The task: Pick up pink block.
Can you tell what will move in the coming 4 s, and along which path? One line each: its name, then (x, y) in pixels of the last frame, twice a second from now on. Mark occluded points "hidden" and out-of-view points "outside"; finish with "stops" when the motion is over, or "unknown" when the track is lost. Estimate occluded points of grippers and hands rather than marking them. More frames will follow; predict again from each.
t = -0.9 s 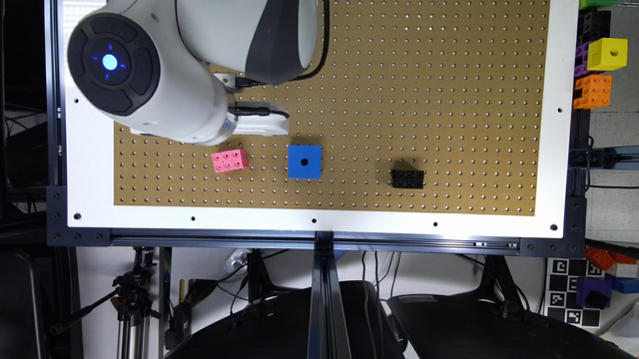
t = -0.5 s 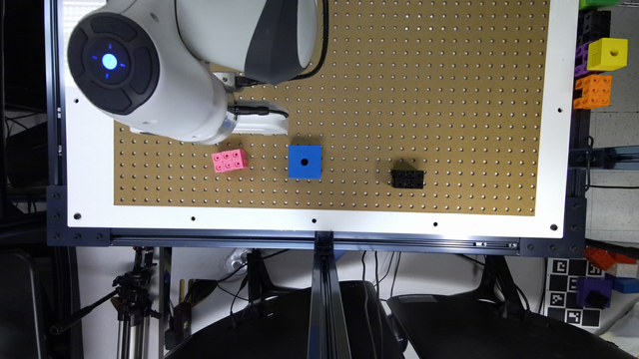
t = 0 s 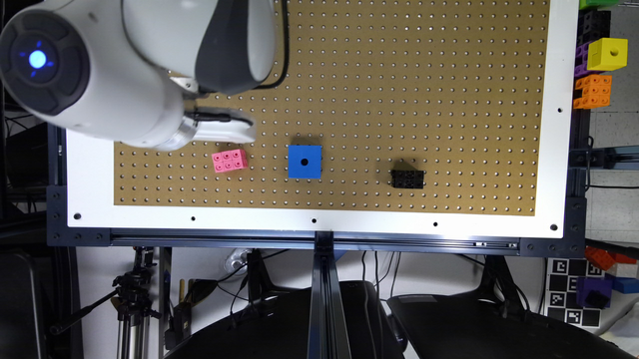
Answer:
pink block: (230, 161) (230, 161) (230, 161) (230, 161) (230, 161) (230, 161) (229, 161) (224, 162) (217, 162)
gripper: (211, 137) (204, 161) (214, 163) (224, 159) (231, 158) (232, 164) (232, 164) (227, 163) (217, 162)

